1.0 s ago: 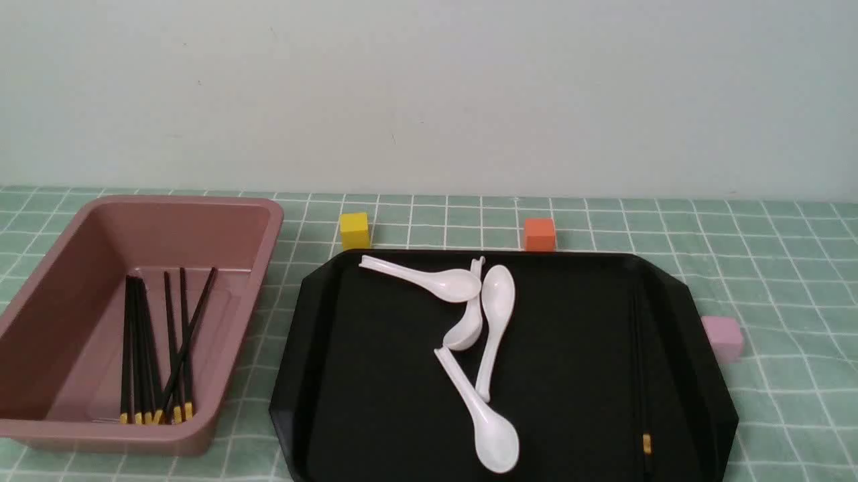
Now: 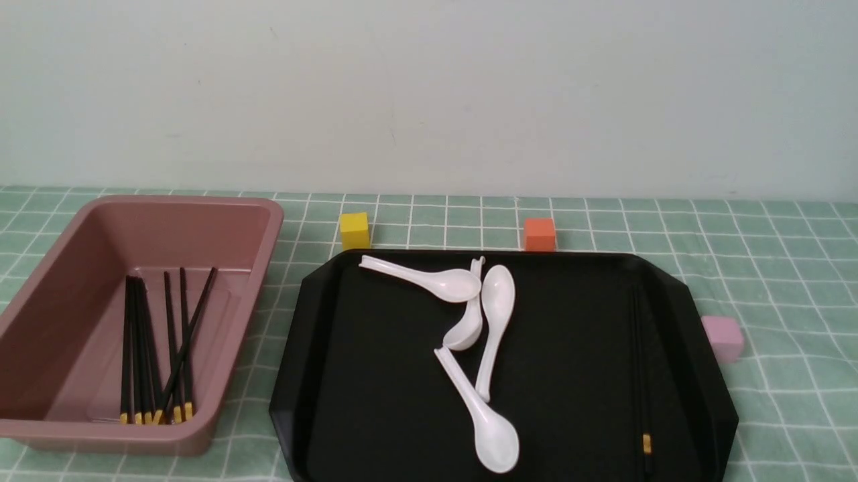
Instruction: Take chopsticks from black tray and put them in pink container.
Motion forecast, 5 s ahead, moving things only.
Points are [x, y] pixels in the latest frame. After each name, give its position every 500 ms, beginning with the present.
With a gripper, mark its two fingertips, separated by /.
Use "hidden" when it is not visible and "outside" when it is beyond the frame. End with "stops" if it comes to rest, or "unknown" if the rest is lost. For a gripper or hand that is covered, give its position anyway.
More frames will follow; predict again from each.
black chopstick with gold band: [639, 374] [639, 374] [639, 374] [639, 374] [639, 374] [639, 374] [638, 373] [633, 361] [625, 335] [333, 222] [175, 221]
black chopstick with gold band: [643, 374] [643, 374] [643, 374] [643, 374] [643, 374] [643, 374] [642, 373] [636, 361] [629, 335] [337, 221] [182, 218]
robot's right gripper: outside outside outside outside outside [648, 427]/[678, 424] [616, 444]/[650, 442] [620, 444]/[647, 444] [641, 423]/[657, 422] [344, 265]/[361, 265] [142, 297]/[159, 298]

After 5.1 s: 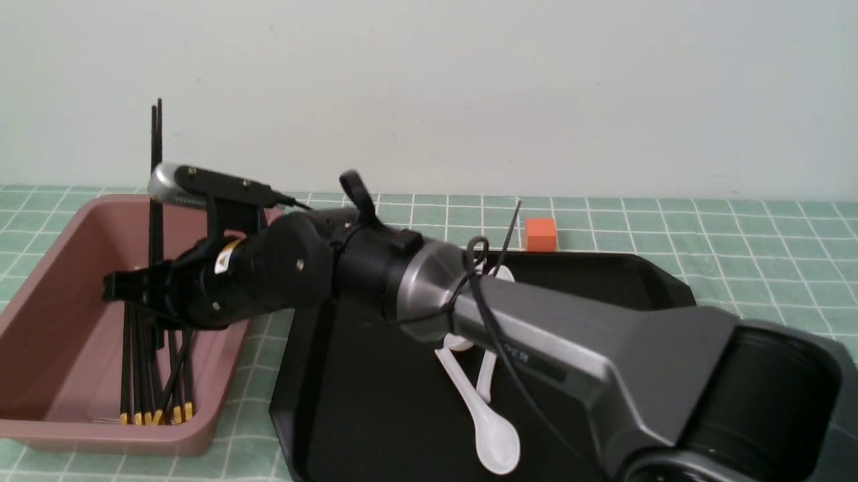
black chopstick with gold band: [154, 228] [151, 331] [146, 364] stops
black chopstick with gold band: [161, 224] [216, 343] stops
robot's right gripper: [147, 306]/[164, 308] [154, 328]/[197, 322] [354, 168]/[354, 168] [660, 271]/[660, 270] outside [777, 474]/[778, 470] [777, 473]/[779, 469] [805, 464]/[809, 458] outside outside outside

